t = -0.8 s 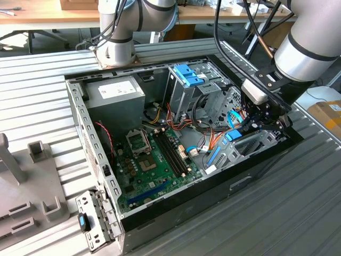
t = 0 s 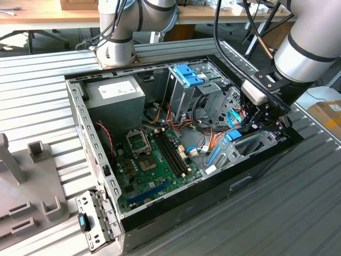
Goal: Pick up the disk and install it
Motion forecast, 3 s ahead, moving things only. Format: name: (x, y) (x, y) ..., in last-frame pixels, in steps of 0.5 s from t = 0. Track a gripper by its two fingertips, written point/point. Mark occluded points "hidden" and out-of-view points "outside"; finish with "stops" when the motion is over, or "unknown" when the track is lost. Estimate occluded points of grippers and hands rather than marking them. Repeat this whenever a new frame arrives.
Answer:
gripper: (252, 127)/(254, 129) (250, 125)/(256, 132) (250, 125)/(256, 131) (252, 122)/(258, 129) (255, 117)/(261, 124) (259, 112)/(265, 119) (260, 110)/(267, 118)

